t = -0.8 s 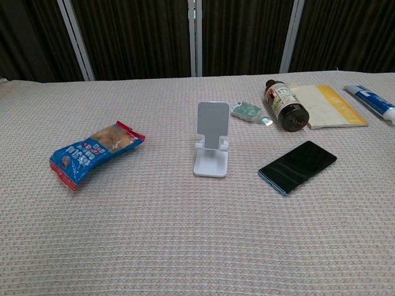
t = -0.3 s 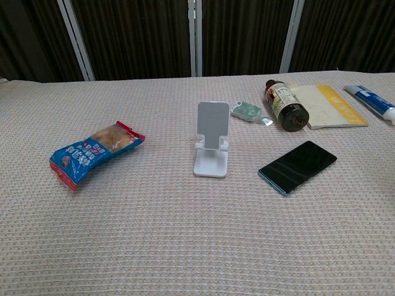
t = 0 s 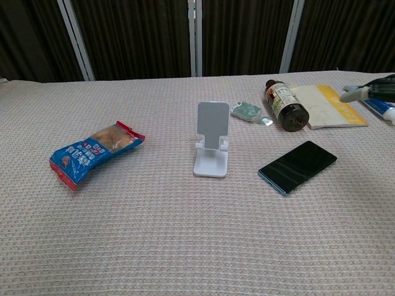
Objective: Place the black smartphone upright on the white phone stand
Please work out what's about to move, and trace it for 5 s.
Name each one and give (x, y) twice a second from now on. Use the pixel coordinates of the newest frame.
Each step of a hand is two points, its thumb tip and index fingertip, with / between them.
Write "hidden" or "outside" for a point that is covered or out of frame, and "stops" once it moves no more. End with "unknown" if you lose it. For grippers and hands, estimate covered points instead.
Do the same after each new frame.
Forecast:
black smartphone: (298, 167) (298, 167) (298, 167) (302, 168) (312, 120) (270, 77) (221, 87) (225, 92) (222, 100) (219, 104) (218, 105)
silver robot hand: (394, 139)/(341, 99) (331, 179)/(266, 137) (323, 183)/(262, 152) (320, 180)/(280, 154) (327, 138)/(286, 115) (288, 90)/(241, 78) (235, 115)/(189, 108) (238, 120)/(195, 113) (235, 128)/(193, 121) (237, 130)/(191, 125) (240, 123)/(184, 110)

